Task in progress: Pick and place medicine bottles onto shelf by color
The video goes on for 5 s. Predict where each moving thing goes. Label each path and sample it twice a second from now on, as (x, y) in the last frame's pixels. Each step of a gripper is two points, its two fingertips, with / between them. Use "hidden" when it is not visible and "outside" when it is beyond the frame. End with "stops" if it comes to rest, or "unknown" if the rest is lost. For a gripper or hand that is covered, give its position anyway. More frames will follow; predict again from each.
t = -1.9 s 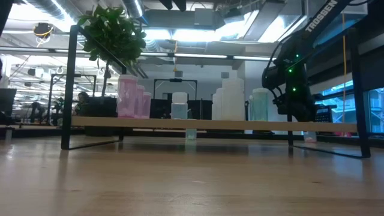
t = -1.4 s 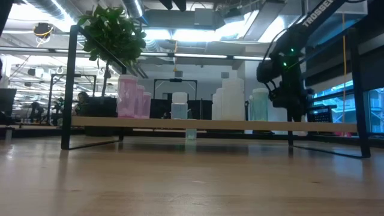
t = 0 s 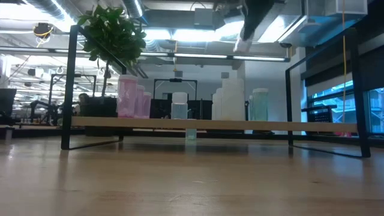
clear bottle with pink pills: (245, 37) (224, 21) (210, 11) (207, 22) (192, 49) (184, 77) (186, 97) (184, 96) (183, 96) (184, 94) (185, 92)
robot's right gripper: (246, 39)/(244, 41) outside/(220, 2) (213, 8)/(206, 15) (218, 14)/(209, 21) (192, 46)/(185, 49) (188, 76)/(182, 76) (190, 95)/(184, 95) (189, 93)/(183, 93) (187, 93)/(181, 93) (188, 94)/(182, 93) (190, 88)/(185, 88)

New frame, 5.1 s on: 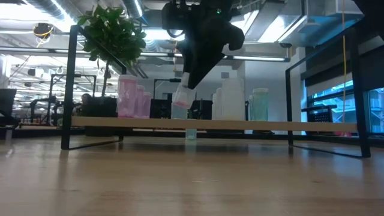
clear bottle with pink pills: (185, 91) (182, 96) (181, 98) (180, 100) stops
robot's right gripper: (190, 88)/(185, 88) (186, 92)/(181, 91) (184, 98)/(179, 97) (183, 98)/(179, 97) (184, 98)/(179, 97) (183, 98)/(178, 97) (191, 75)/(185, 77) (200, 41)/(197, 47) (209, 6)/(204, 13) (213, 12)/(208, 20) (227, 11)/(221, 18)

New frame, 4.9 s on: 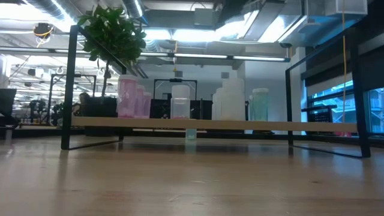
robot's left gripper: outside outside (156, 38)/(166, 38) (176, 52)/(186, 49) (183, 76)/(194, 75) (187, 97)/(198, 97) (187, 98)/(199, 98) (187, 98)/(199, 98) (187, 98)/(199, 98) (183, 100)/(201, 100) (185, 112)/(203, 111)
robot's right gripper: (224, 16)/(219, 23) outside outside outside outside stops

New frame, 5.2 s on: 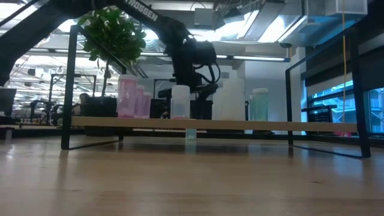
clear bottle with pink label: (191, 130) (191, 130) (191, 130) (191, 130) (191, 130) (191, 130) (191, 130) (191, 130) (199, 108) (198, 73) (193, 36)
robot's left gripper: (184, 116)/(201, 115) (185, 124)/(202, 123) (183, 125)/(200, 125) (183, 125)/(200, 125) (186, 124)/(198, 125) (189, 123)/(201, 123) (190, 123)/(199, 123) (192, 123)/(198, 123) (200, 104)/(205, 104) (198, 69)/(204, 69) (193, 36)/(199, 33)

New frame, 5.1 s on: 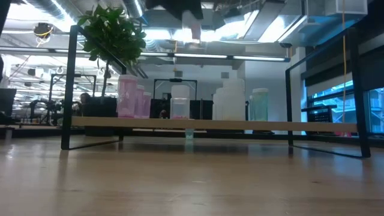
clear bottle with pink label: (191, 29) (183, 6) (178, 43) (177, 63) (177, 84) (176, 94) (176, 97) stops
robot's left gripper: (193, 27)/(200, 22) outside (183, 34)/(191, 26) (177, 63)/(185, 58) (182, 78)/(191, 76) (175, 87)/(184, 86) (180, 87)/(189, 85) (177, 87)/(194, 84) (172, 62)/(190, 51) (164, 11)/outside (155, 21)/(166, 11)

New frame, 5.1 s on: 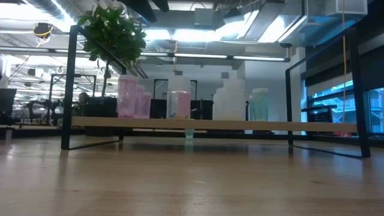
robot's left gripper: (155, 21)/(166, 11) (149, 9)/outside outside outside outside outside stops
robot's right gripper: outside outside/(230, 5) (202, 61)/(197, 61) (194, 96)/(188, 94) (191, 112)/(186, 110) (189, 113)/(184, 112) (189, 120)/(185, 117) (191, 124)/(186, 122) (190, 124)/(186, 122) (190, 124)/(187, 122) (193, 111)/(191, 111)

